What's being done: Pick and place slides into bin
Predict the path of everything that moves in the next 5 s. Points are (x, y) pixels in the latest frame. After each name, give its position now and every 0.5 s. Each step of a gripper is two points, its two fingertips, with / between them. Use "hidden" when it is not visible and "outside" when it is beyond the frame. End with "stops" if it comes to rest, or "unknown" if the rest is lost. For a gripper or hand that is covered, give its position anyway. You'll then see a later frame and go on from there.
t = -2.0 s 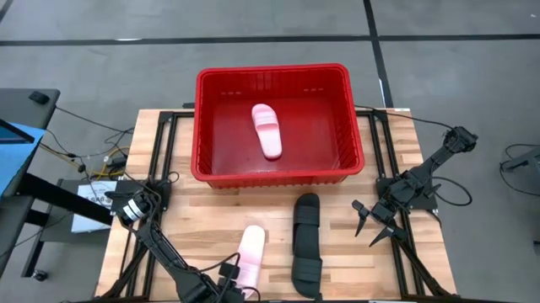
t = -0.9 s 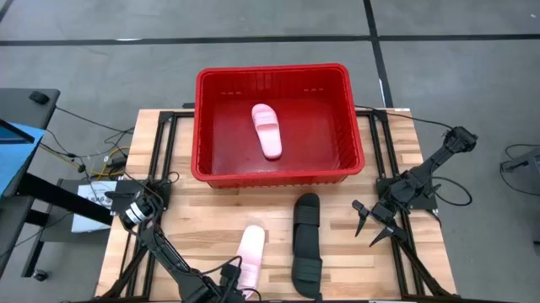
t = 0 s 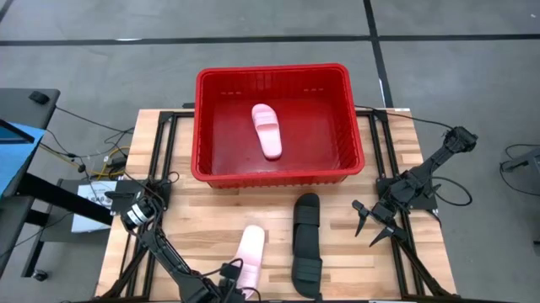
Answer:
pink slide sandal: (249, 261) (251, 255) (244, 256) (247, 247) (253, 234) (259, 215) (266, 171) (271, 141) (271, 131) stops
robot's left gripper: (235, 287)/(233, 292) (234, 286)/(234, 286) (228, 288)/(228, 288) (219, 294)/(219, 294) (222, 288)/(222, 288) (233, 253)/(233, 253) (238, 205)/(238, 205) (244, 178)/(244, 178) (246, 172)/(246, 172) stops
robot's right gripper: (369, 247)/(356, 237) (369, 247)/(356, 237) (369, 247)/(356, 237) (369, 247)/(356, 237) (369, 247)/(356, 237) (369, 247)/(356, 237) (369, 247)/(356, 237) (350, 230)/(341, 219) (343, 221)/(337, 208) (347, 223)/(339, 212) (377, 197)/(362, 192)

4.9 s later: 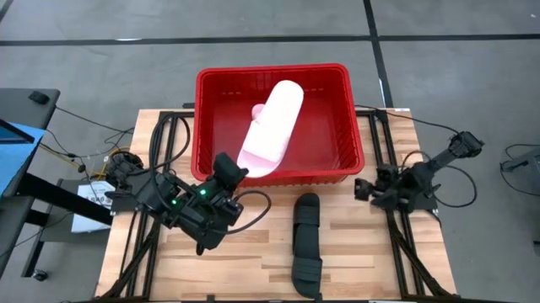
pink slide sandal: (271, 130) (271, 131) (272, 142) (278, 167) (278, 167) (278, 178) (275, 176) (274, 178) (272, 180) stops
robot's left gripper: (246, 172)/(246, 172) (246, 173)/(246, 173) (246, 175)/(246, 175) (245, 196)/(245, 196) (245, 196)/(245, 196) (241, 206)/(241, 206) (241, 207)/(241, 207) (240, 208)/(240, 208) (237, 213)/(237, 213) stops
robot's right gripper: (370, 203)/(356, 198) (395, 183)/(378, 174) (376, 155)/(374, 138) (368, 124)/(376, 107) (355, 110)/(368, 96) (331, 122)/(339, 110) (320, 132)/(325, 119) (329, 162)/(323, 148) (301, 163)/(295, 150) (304, 139)/(303, 123) (315, 153)/(312, 140)

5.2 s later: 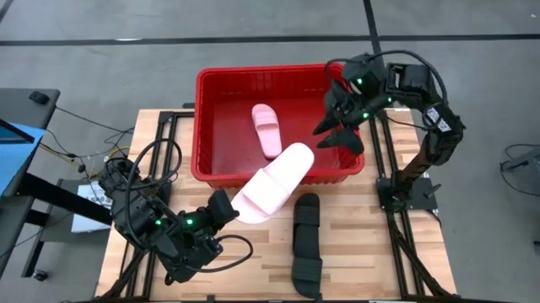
pink slide sandal: (272, 183) (271, 186) (269, 189) (268, 191) (270, 188) (271, 183) (271, 181) (272, 182) (278, 174) (282, 145) (281, 69)
robot's left gripper: (237, 214)/(237, 214) (237, 213)/(237, 213) (237, 213)/(237, 213) (237, 214)/(237, 214) (238, 211)/(238, 211) (238, 210)/(238, 210) (238, 210)/(238, 210) (238, 210)/(238, 210) (238, 209)/(237, 210) (237, 210)/(236, 212) (238, 185)/(238, 187)
robot's right gripper: (318, 148)/(314, 136) (318, 149)/(315, 141) (312, 151)/(307, 144) (305, 166)/(299, 160) (307, 165)/(302, 158) (308, 163)/(304, 155) (307, 161)/(302, 153) (306, 167)/(303, 164) (307, 165)/(306, 163) (320, 139)/(319, 137) (324, 63)/(326, 60)

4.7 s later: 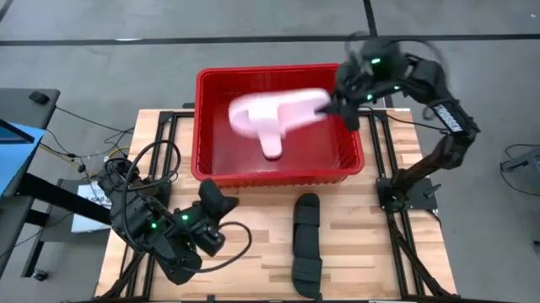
pink slide sandal: (278, 112) (283, 40) (343, 47) (323, 81) (315, 93) (314, 99) (304, 105) (294, 110) (290, 110) (289, 115) (288, 123)
robot's left gripper: (238, 201)/(237, 203) (236, 171)/(237, 173) (231, 152)/(233, 155) (232, 133)/(235, 135) (277, 206)/(277, 206) (247, 130)/(247, 130) (250, 112)/(250, 112) (248, 108)/(249, 112) (258, 100)/(261, 110) (237, 90)/(241, 100) (252, 97)/(254, 107)
robot's right gripper: (315, 110)/(315, 107) (317, 68)/(318, 66) (350, 85)/(350, 83) (334, 110)/(334, 108) (330, 116)/(329, 113) (330, 122)/(329, 120) (327, 123)/(327, 120) (315, 126)/(315, 124) (312, 132)/(312, 129) (312, 134)/(312, 131) (312, 137)/(312, 134)

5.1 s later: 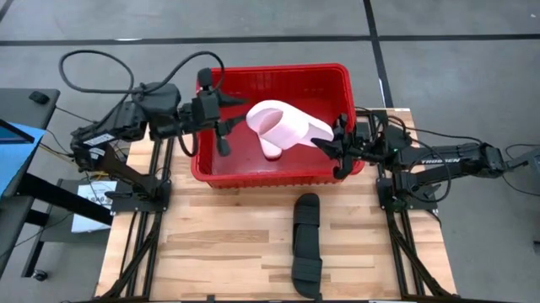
pink slide sandal: (288, 125) (288, 124) (289, 124) (289, 125) (290, 125) (263, 111) (240, 103) (234, 115) (241, 119) (242, 127) (250, 140)
robot's left gripper: (252, 100)/(255, 110) (244, 110)/(246, 120) (258, 116)/(260, 126) (261, 113)/(262, 116) (263, 111)/(263, 113) (249, 106)/(249, 108) (211, 87)/(212, 88) (225, 100)/(225, 101) (235, 100)/(235, 101) (238, 106)/(238, 107) (247, 118)/(247, 119)
robot's right gripper: (312, 137)/(312, 134) (312, 136)/(312, 134) (312, 136)/(312, 133) (312, 137)/(312, 134) (310, 142)/(310, 134) (308, 152)/(310, 133) (328, 128)/(336, 112) (331, 127)/(340, 111) (334, 121)/(345, 107) (336, 115)/(348, 102) (338, 114)/(351, 101)

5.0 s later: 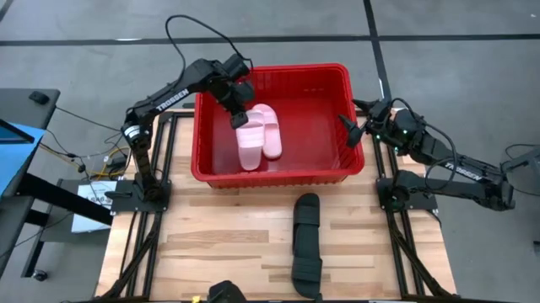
pink slide sandal: (250, 140) (245, 135) (244, 134) (244, 137) (249, 139) (249, 147) (248, 148) (247, 147) (247, 146) stops
pink slide sandal: (267, 130) (267, 130) (269, 134) (272, 140) stops
red plastic bin: (277, 125) (277, 125) (279, 128) (284, 134) stops
robot's left gripper: (247, 118)/(247, 119) (242, 114)/(242, 115) (242, 111)/(242, 112) (239, 116)/(240, 117) (243, 114)/(243, 114) (245, 124)/(245, 124) (243, 127)/(243, 128) (239, 125)/(240, 127) (234, 120)/(237, 126) (230, 116)/(234, 123) (235, 74)/(241, 83)

